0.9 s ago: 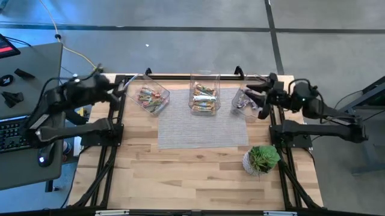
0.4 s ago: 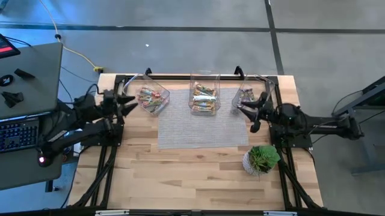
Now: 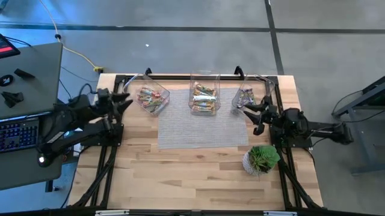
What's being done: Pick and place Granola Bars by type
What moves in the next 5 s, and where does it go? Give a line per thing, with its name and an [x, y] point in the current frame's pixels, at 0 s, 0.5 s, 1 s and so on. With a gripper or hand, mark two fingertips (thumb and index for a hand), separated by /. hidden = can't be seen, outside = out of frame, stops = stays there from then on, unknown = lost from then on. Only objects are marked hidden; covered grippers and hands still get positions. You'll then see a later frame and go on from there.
gloved human hand: outside outside outside outside outside outside outside outside [24, 161]/[32, 151] [29, 159]/[37, 149] [33, 157]/[41, 148]
robot's left gripper: [130, 94]/[133, 100] [147, 99]/[149, 105] [150, 103]/[152, 108] stops

